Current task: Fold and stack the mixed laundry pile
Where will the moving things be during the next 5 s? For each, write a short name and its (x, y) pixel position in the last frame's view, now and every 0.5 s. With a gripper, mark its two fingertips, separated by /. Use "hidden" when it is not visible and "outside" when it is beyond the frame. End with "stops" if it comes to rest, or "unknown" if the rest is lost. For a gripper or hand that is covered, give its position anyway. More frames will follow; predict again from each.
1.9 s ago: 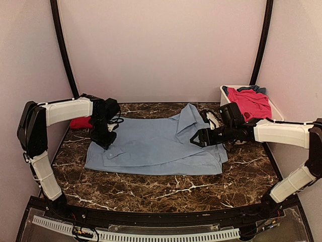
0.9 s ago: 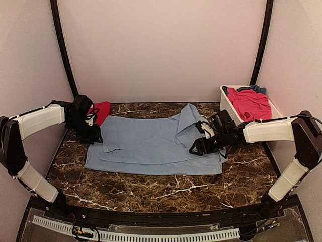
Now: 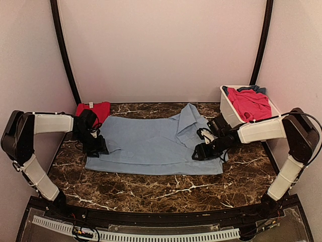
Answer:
robot's left gripper: (99, 156)/(108, 153) (103, 157)/(105, 156) (96, 153)/(96, 153) (96, 157)/(97, 157) (95, 156)/(102, 154) (92, 154)/(103, 152) (92, 152)/(104, 148) (92, 141)/(109, 136) (103, 146)/(120, 142) (100, 156)/(117, 151) (100, 140)/(117, 137)
robot's right gripper: (193, 157)/(203, 156) (193, 156)/(204, 155) (193, 150)/(205, 148) (193, 150)/(203, 149) (191, 156)/(200, 154) (197, 155)/(198, 155) (197, 152)/(207, 149) (190, 138)/(200, 137) (188, 156)/(197, 156) (194, 153)/(204, 153) (189, 141)/(198, 140)

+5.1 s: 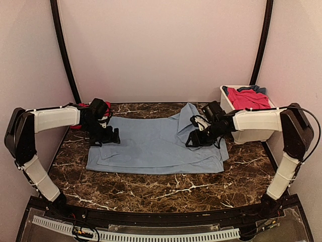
light blue shirt: (158, 143) (159, 146) (159, 152) (159, 152) (158, 152) (158, 152) (158, 150) (158, 150) (158, 153) stops
robot's left gripper: (102, 145)/(120, 142) (102, 162)/(119, 158) (102, 155)/(120, 150) (102, 145)/(120, 141) (102, 145)/(120, 141) (102, 145)/(120, 140) (109, 133)/(126, 128) (125, 119)/(137, 114) (125, 126)/(138, 123) (140, 154)/(151, 152) (158, 150)/(158, 150)
robot's right gripper: (186, 146)/(195, 145) (187, 158)/(196, 158) (185, 145)/(195, 144) (186, 151)/(196, 148) (187, 154)/(194, 151) (189, 128)/(189, 128) (188, 93)/(188, 93) (177, 89)/(177, 89) (186, 153)/(190, 156) (191, 131)/(200, 132) (204, 124)/(213, 125)

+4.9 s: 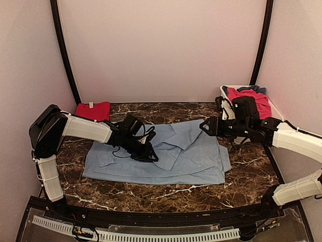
robot's left gripper: (155, 160)/(157, 159) (169, 141)/(169, 142) (174, 163)/(177, 175) (177, 158)/(183, 173) (147, 147)/(158, 149) (166, 148)/(168, 148) (208, 163)/(208, 163) (173, 147)/(182, 151) (161, 150)/(170, 151) (188, 146)/(188, 146) (202, 171)/(207, 178)
robot's right gripper: (200, 126)/(209, 127) (208, 126)/(217, 127) (206, 131)/(215, 131) (187, 120)/(195, 120) (178, 120)/(186, 120) (198, 111)/(206, 111) (214, 115)/(223, 116) (215, 117)/(223, 118) (215, 117)/(223, 118) (218, 118)/(226, 119) (220, 118)/(228, 119)

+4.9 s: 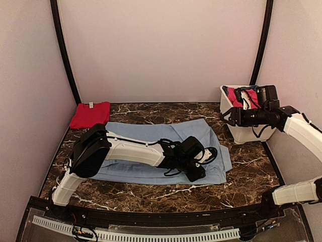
robot's left gripper: (200, 171)/(203, 176) (196, 168)/(203, 178) (168, 143)/(180, 147) (179, 160)/(188, 161) (187, 149)/(187, 149) (173, 132)/(174, 132) (187, 170)/(186, 172) (192, 174)/(191, 194) (143, 136)/(156, 145) (148, 150)/(160, 155) (148, 149)/(161, 153)
robot's right gripper: (220, 118)/(229, 119) (213, 121)/(220, 123) (198, 126)/(205, 126) (196, 130)/(203, 130) (203, 120)/(210, 119) (204, 114)/(211, 114) (204, 120)/(211, 120) (203, 132)/(209, 131) (192, 163)/(199, 159) (203, 191)/(211, 188) (209, 199)/(220, 197)

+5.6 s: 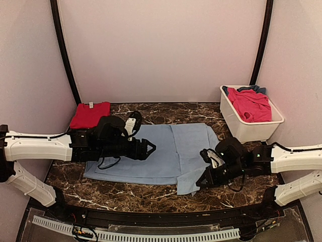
robot's left gripper: (141, 144)/(155, 147) (145, 152)/(156, 149) (153, 145)/(162, 135) (160, 140)/(166, 128) (159, 137)/(162, 127) (159, 129)/(160, 128) (159, 120)/(159, 119) (160, 118)/(161, 118) (164, 115)/(164, 115) (115, 103)/(126, 96) (112, 111)/(122, 115)
robot's right gripper: (197, 184)/(197, 184) (187, 145)/(187, 146) (175, 130)/(175, 130) (171, 127)/(171, 127) (168, 134)/(168, 134) (166, 137)/(170, 137) (188, 121)/(198, 120) (181, 139)/(191, 126) (172, 128)/(177, 122) (185, 111)/(185, 111) (192, 103)/(193, 103)

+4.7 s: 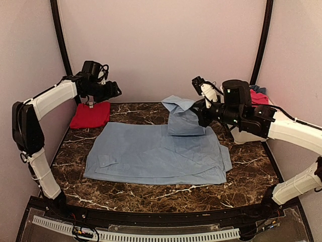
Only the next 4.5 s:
robot's left gripper: (110, 98)/(122, 94) (112, 117)/(119, 121) (113, 121)/(118, 126) (110, 122)/(115, 126) (112, 123)/(115, 125) (113, 121)/(113, 121) (107, 124)/(107, 124) (107, 135)/(107, 135) (94, 130)/(99, 137) (100, 124)/(107, 129)
robot's right gripper: (189, 106)/(190, 106) (193, 104)/(193, 104) (194, 103)/(194, 103) (193, 101)/(193, 101) (193, 98)/(193, 98) (196, 91)/(196, 91) (205, 92)/(206, 92) (217, 103)/(218, 103) (217, 124)/(217, 124) (211, 120)/(211, 120)

